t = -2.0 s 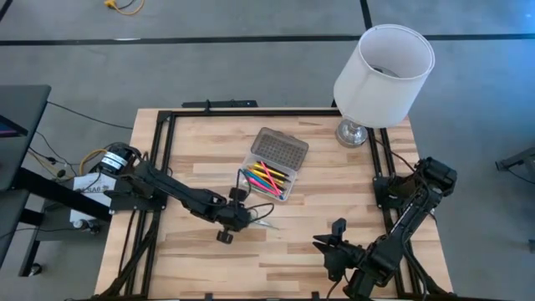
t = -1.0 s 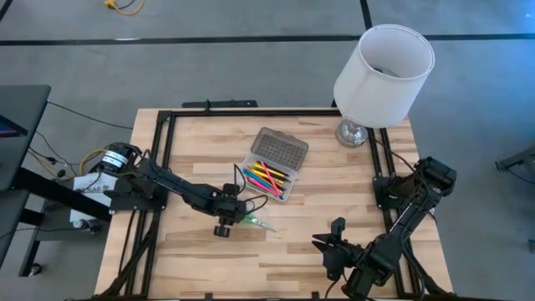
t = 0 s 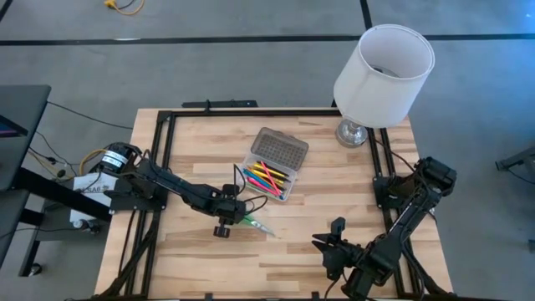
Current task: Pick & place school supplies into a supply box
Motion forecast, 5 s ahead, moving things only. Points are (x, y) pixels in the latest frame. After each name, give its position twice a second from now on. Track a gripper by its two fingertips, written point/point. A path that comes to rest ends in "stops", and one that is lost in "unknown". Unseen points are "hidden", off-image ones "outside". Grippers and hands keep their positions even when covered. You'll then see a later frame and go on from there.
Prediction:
green-handled scissors: (253, 222) (253, 222) (255, 222) (260, 214) (263, 195) (264, 181) (266, 172) (266, 174) (264, 178) stops
robot's left gripper: (236, 212)/(235, 216) (237, 212)/(236, 216) (237, 211)/(237, 215) (246, 206)/(245, 210) (251, 186)/(250, 190) (253, 173)/(253, 177) (251, 165)/(252, 169) (251, 165)/(251, 168) (251, 164)/(252, 171) (256, 162)/(256, 169) (255, 146)/(256, 152)

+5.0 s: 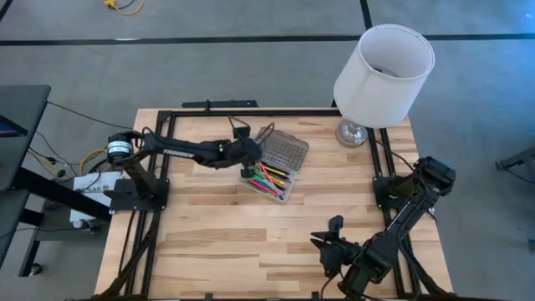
green-handled scissors: (263, 180) (264, 179) (264, 178) (265, 179) (265, 180) (264, 184) (261, 190) (264, 202) (269, 215) (278, 224) (284, 225)
translucent gray supply box: (275, 164) (276, 161) (277, 161) (276, 161) (276, 162) (273, 165) (268, 169) (264, 180) (261, 192) (261, 204) (265, 207)
robot's left gripper: (255, 146)/(256, 152) (261, 146)/(261, 152) (262, 145)/(263, 151) (261, 147)/(261, 153) (261, 145)/(261, 151) (260, 147)/(260, 153) (254, 156)/(253, 163) (249, 172)/(248, 178) (240, 192)/(238, 198) (248, 209)/(246, 216) (255, 214)/(252, 220)

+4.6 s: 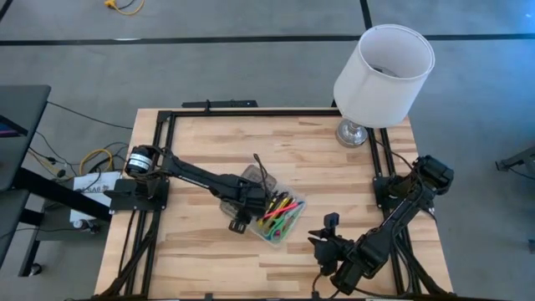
green-handled scissors: (280, 225) (285, 225) (290, 226) (290, 226) (290, 226) (290, 226) (290, 226) stops
translucent gray supply box: (262, 206) (266, 208) (268, 210) (268, 210) (268, 210) (268, 210) (269, 210) stops
robot's left gripper: (252, 211)/(249, 218) (259, 215)/(257, 222) (259, 211)/(256, 218) (245, 186)/(243, 193) (227, 177)/(227, 183) (229, 186)/(228, 193) (238, 189)/(236, 196) (240, 191)/(238, 197) (242, 191)/(240, 197) stops
robot's right gripper: (309, 237)/(309, 232) (317, 238)/(317, 233) (310, 229)/(310, 224) (309, 222)/(310, 217) stops

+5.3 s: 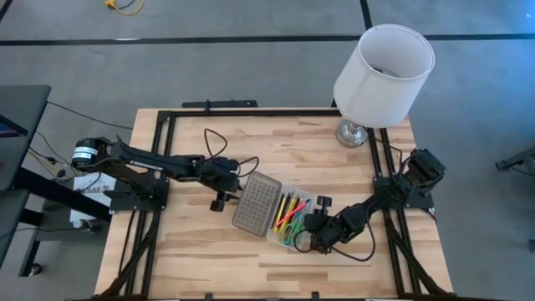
robot's left gripper: (243, 191)/(241, 198) (243, 193)/(241, 199) (243, 195)/(241, 201) (244, 195)/(241, 201) (244, 194)/(242, 201) (246, 191)/(244, 198) (250, 190)/(248, 197) (250, 193)/(247, 200) (248, 195)/(246, 201) (255, 198)/(252, 205) (263, 199)/(260, 206)

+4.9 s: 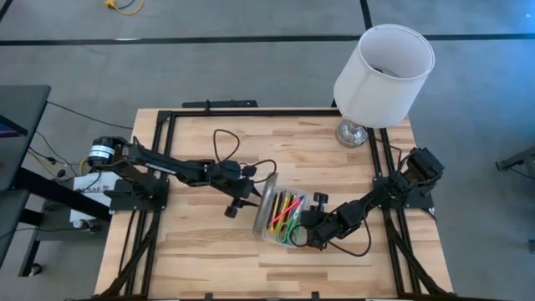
robot's left gripper: (262, 198)/(259, 205) (265, 200)/(262, 207) (269, 201)/(265, 208) (268, 201)/(265, 208) (260, 198)/(258, 205) (261, 208)/(258, 215) (257, 203)/(255, 210) (264, 204)/(262, 211) (271, 209)/(269, 216) stops
robot's right gripper: (303, 218)/(304, 214) (303, 218)/(304, 214) (301, 220)/(301, 215) (301, 220)/(301, 215) (300, 212)/(301, 208) (294, 201)/(295, 197) stops

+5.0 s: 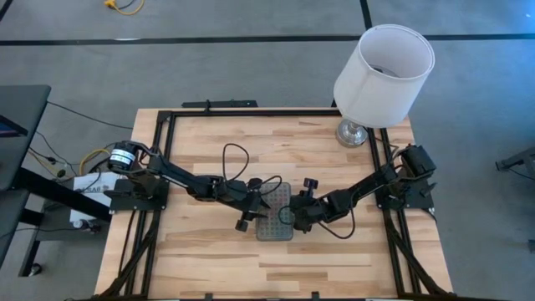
robot's left gripper: (269, 209)/(267, 216) (271, 210)/(269, 217) (271, 210)/(269, 216) (272, 210)/(270, 216) (272, 210)/(270, 216) (272, 210)/(270, 216) (272, 210)/(269, 217) (271, 200)/(269, 207) (260, 206)/(258, 213) (255, 210)/(254, 217) (255, 210)/(255, 218)
robot's right gripper: (292, 201)/(293, 197) (296, 198)/(297, 194) (303, 194)/(305, 190) (289, 210)/(290, 205) (290, 208)/(290, 203) (289, 213)/(290, 208) (294, 216)/(295, 211) (297, 214)/(298, 209) (295, 210)/(295, 206) (293, 214)/(294, 210) (293, 216)/(293, 211)

